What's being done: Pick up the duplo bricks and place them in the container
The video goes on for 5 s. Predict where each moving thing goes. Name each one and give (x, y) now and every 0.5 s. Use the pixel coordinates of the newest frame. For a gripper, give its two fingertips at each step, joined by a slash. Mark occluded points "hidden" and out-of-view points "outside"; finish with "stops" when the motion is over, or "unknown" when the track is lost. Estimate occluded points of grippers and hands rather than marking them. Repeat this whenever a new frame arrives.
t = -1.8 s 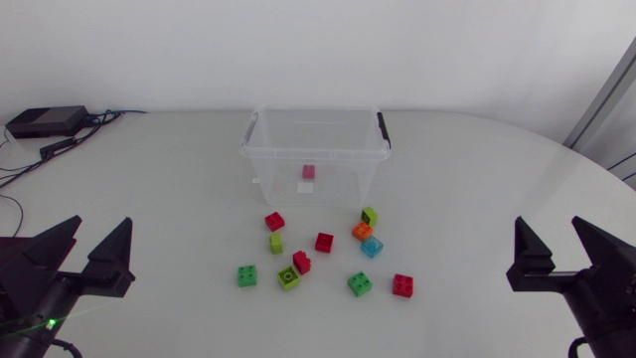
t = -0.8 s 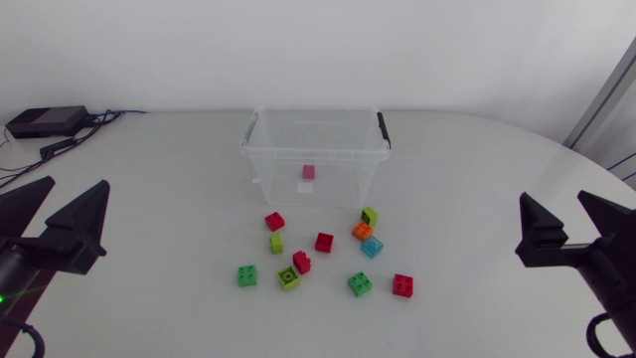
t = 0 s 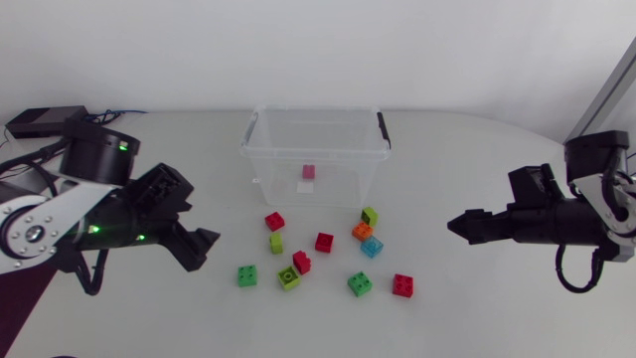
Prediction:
green duplo brick: (247, 275) (247, 275) (247, 275) (249, 280) (255, 209) (262, 153) (274, 160) (287, 167) (294, 171) stops
red duplo brick: (402, 285) (402, 285) (402, 285) (402, 285) (406, 278) (405, 260) (384, 203) (363, 146) (349, 123) (345, 151) (342, 173)
robot's left gripper: (190, 211)/(219, 242) (231, 252)/(238, 292) (244, 270)/(244, 297) (243, 281)/(242, 297) (236, 235)/(236, 253) (257, 146)/(264, 159) (266, 120)/(282, 135) (240, 143)/(260, 180) (266, 232)/(276, 276) (279, 252)/(292, 287) (282, 266)/(294, 298)
robot's right gripper: (443, 228)/(478, 226) (427, 266)/(449, 240) (408, 290)/(422, 255) (400, 306)/(409, 274) (401, 302)/(404, 288) (406, 273)/(411, 258) (385, 197)/(392, 185) (356, 134)/(365, 125) (338, 126)/(361, 107) (365, 155)/(394, 128) (382, 227)/(407, 196)

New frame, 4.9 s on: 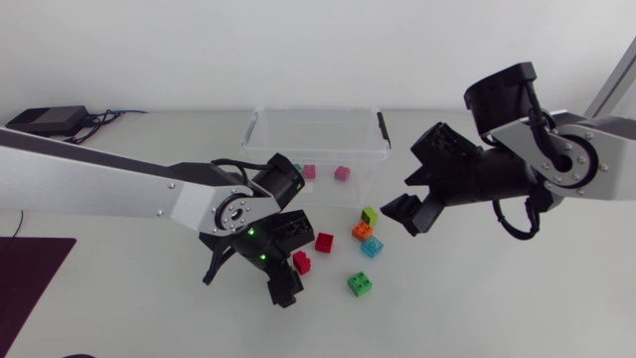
lime duplo brick: hidden hidden (280, 214) (272, 154) (277, 114) (289, 156) (298, 182) stops
green duplo brick: (360, 284) (360, 284) (360, 284) (357, 284) (363, 264) (371, 197) (356, 129) (347, 172) (350, 191) stops
lime duplo brick: hidden hidden (276, 243) (276, 243) (276, 243) (276, 243) (276, 243) (276, 243) (276, 243) (277, 244) (268, 222)
robot's left gripper: (283, 262)/(295, 296) (282, 282)/(286, 297) (275, 246)/(281, 261) (267, 162)/(277, 174) (265, 104)/(278, 113) (270, 114)/(295, 130) (236, 147)/(258, 183) (257, 214)/(264, 253) (269, 229)/(273, 267) (279, 243)/(281, 265) (277, 234)/(279, 248)
robot's right gripper: (379, 217)/(405, 187) (371, 270)/(394, 236) (359, 299)/(382, 269) (353, 302)/(370, 280) (365, 288)/(374, 276) (370, 223)/(380, 212) (354, 132)/(366, 125) (335, 136)/(360, 120) (365, 175)/(398, 151) (373, 225)/(404, 200) (369, 263)/(394, 239)

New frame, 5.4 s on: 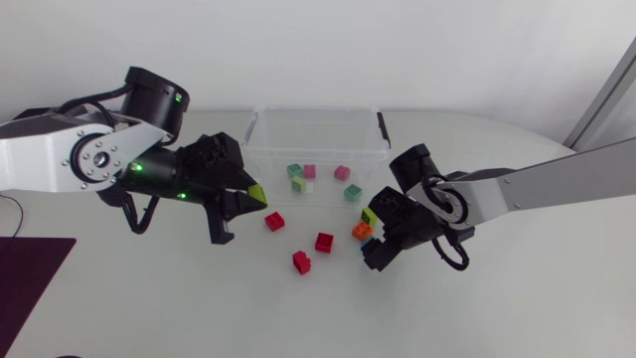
lime duplo brick: (256, 194) (269, 171) (282, 149) (284, 173) stops
light blue duplo brick: (370, 247) (375, 219) (380, 191) (364, 133) (350, 140) (349, 182) stops
red duplo brick: (274, 221) (274, 221) (274, 221) (274, 221) (274, 221) (274, 221) (274, 218) (266, 199) (257, 140) (267, 132) (277, 180)
lime duplo brick: (370, 216) (370, 216) (370, 216) (370, 216) (370, 216) (370, 216) (370, 216) (370, 216) hidden (377, 207) (388, 185)
robot's left gripper: (261, 195)/(265, 210) (263, 115)/(273, 127) (275, 108)/(293, 121) (238, 111)/(267, 134) (242, 187)/(260, 218) (267, 207)/(282, 237) (273, 215)/(281, 230) (266, 195)/(272, 207) (257, 141)/(266, 154) (267, 105)/(278, 115) (265, 114)/(292, 137)
robot's right gripper: (364, 261)/(385, 241) (369, 257)/(377, 248) (377, 211)/(388, 201) (362, 132)/(374, 124) (339, 135)/(357, 124) (353, 135)/(386, 114) (386, 206)/(419, 187) (369, 222)/(397, 207) (361, 221)/(380, 209) (374, 228)/(381, 223) (398, 169)/(408, 164)

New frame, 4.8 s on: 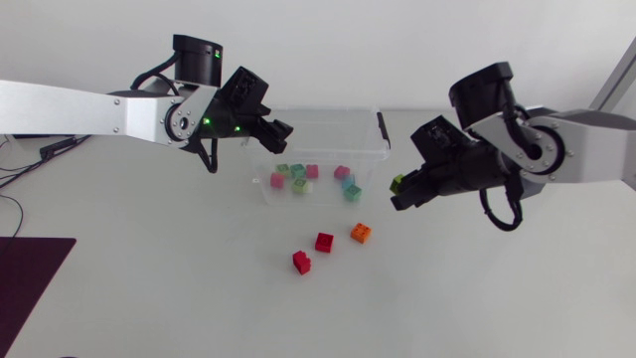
red duplo brick: (277, 180) hidden hidden hidden hidden hidden hidden hidden (285, 197) (279, 186) hidden
lime duplo brick: (399, 185) (368, 184) (337, 183) (312, 182) hidden hidden hidden hidden (312, 182) (320, 177) (327, 173)
red duplo brick: (301, 263) (302, 263) (303, 263) (304, 263) (304, 263) (304, 263) (299, 255) (295, 249) hidden (307, 155) (318, 190)
orange duplo brick: (361, 233) (361, 233) (361, 233) (361, 233) (361, 233) (361, 233) (361, 233) (361, 233) (361, 233) (369, 220) (383, 157)
robot's left gripper: (271, 115)/(294, 135) (253, 143)/(278, 176) (284, 219)/(298, 258) (287, 222)/(305, 257) (290, 230)/(317, 260) (287, 256)/(315, 283) (295, 267)/(306, 278) (280, 214)/(291, 225) (286, 131)/(299, 139) (281, 117)/(307, 132) (284, 145)/(310, 175)
robot's right gripper: (397, 195)/(406, 190) (384, 126)/(394, 121) (342, 123)/(358, 115) (342, 127)/(376, 110) (373, 169)/(409, 150) (379, 187)/(413, 167) (389, 209)/(424, 188) (373, 251)/(398, 223) (355, 250)/(376, 225) (358, 244)/(365, 234) (381, 172)/(391, 162)

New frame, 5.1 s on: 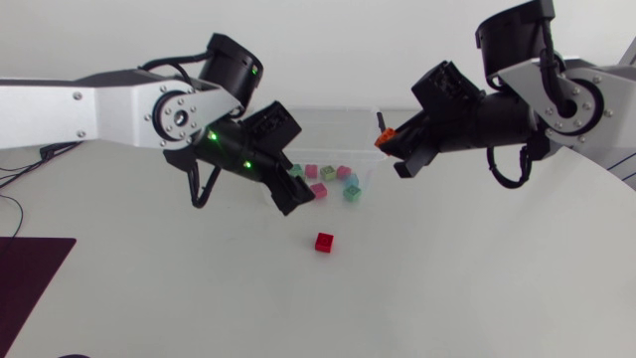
red duplo brick: (318, 190) hidden hidden hidden hidden hidden hidden (294, 196) stops
orange duplo brick: (386, 139) (353, 131) (317, 178) (317, 179) (318, 181) (318, 182) (318, 182) (322, 183) (336, 185) stops
red duplo brick: (324, 243) (324, 243) (324, 243) (323, 243) (323, 243) (322, 243) (311, 184) (305, 147) (317, 190) stops
robot's left gripper: (291, 167)/(314, 200) (318, 221)/(328, 264) (327, 230)/(323, 270) (323, 230)/(314, 265) (323, 240)/(317, 264) (317, 243)/(315, 256) (318, 126)/(323, 139) (287, 98)/(310, 122) (209, 53)/(256, 85) (74, 65)/(146, 89) (32, 145)/(106, 158)
robot's right gripper: (380, 156)/(390, 146) (342, 124)/(360, 111) (367, 172)/(396, 141) (410, 239)/(437, 202) (434, 262)/(465, 224) (442, 259)/(474, 221) (459, 250)/(498, 213) (470, 242)/(514, 207) (481, 235)/(533, 206) (481, 237)/(536, 215) (484, 237)/(540, 219)

